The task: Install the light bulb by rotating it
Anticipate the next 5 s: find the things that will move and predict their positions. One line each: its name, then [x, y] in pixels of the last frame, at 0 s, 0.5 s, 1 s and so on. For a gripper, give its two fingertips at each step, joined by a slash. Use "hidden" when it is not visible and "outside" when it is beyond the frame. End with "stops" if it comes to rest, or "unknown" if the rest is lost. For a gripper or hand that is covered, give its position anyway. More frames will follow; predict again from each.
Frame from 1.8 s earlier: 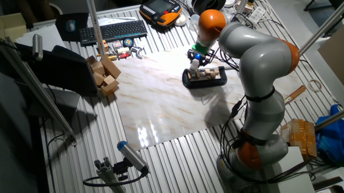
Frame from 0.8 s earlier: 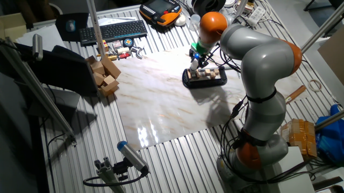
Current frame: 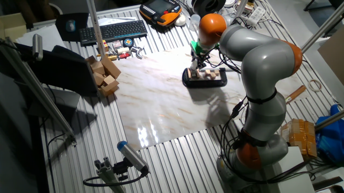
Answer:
gripper: [193, 62]/[196, 68] [193, 62]/[196, 68] [192, 61]/[197, 69] [191, 59]/[199, 69] [191, 59]/[201, 67] [192, 60]/[202, 65] [192, 60]/[202, 64] [191, 61]/[203, 63] stops

